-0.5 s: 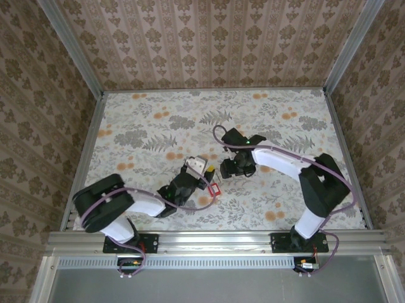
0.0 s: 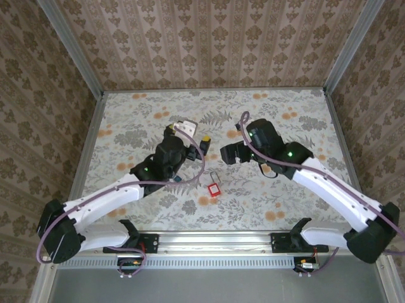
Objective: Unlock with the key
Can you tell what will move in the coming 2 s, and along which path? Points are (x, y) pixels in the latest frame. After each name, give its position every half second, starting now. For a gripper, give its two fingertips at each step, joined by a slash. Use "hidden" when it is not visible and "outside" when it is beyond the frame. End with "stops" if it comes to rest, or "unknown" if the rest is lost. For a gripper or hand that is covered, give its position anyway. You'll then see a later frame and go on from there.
robot's left gripper: (180, 127)/(205, 137) (126, 146)/(149, 147) (115, 154)/(137, 152) (116, 143)/(138, 141) (117, 144)/(139, 142)
robot's right gripper: (225, 151)/(247, 143) (262, 137)/(286, 135) (272, 141)/(296, 140) (271, 143)/(293, 143) (272, 139)/(294, 139)

